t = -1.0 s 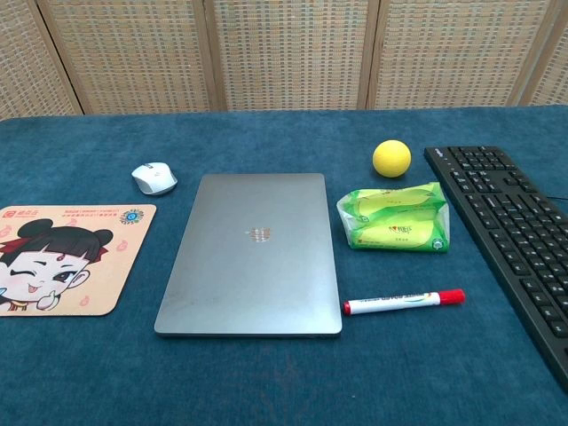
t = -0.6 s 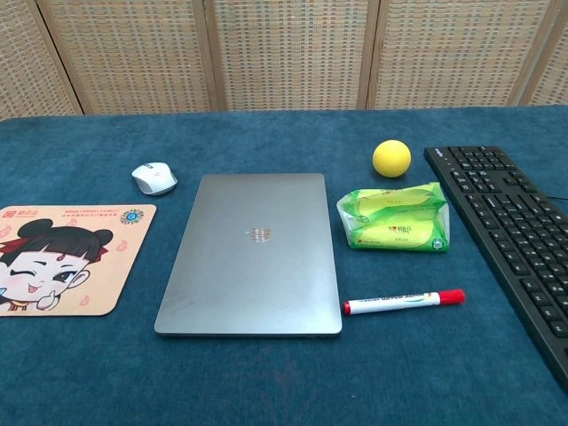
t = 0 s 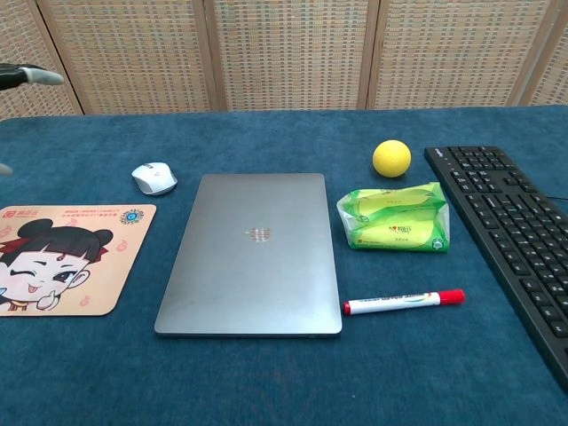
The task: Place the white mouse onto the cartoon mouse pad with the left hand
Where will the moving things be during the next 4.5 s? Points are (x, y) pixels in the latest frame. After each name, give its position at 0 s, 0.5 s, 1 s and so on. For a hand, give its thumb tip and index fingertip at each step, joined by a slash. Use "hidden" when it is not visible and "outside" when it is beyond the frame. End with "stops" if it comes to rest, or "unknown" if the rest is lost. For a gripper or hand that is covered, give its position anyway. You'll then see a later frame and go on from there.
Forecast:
white computer mouse: (154, 178) (154, 178) (154, 178) (150, 179) (141, 164) (83, 182) (17, 231) (13, 250) (46, 248) (50, 248)
left five-fingered robot hand: (11, 171)/(62, 80) (118, 188)/(174, 127) (132, 196)/(190, 148) (134, 196)/(175, 165) (131, 179)/(159, 157) (68, 195)/(104, 173) (0, 240)/(44, 222) (1, 255)/(41, 247) (8, 247)/(78, 241) (0, 204)/(101, 180)

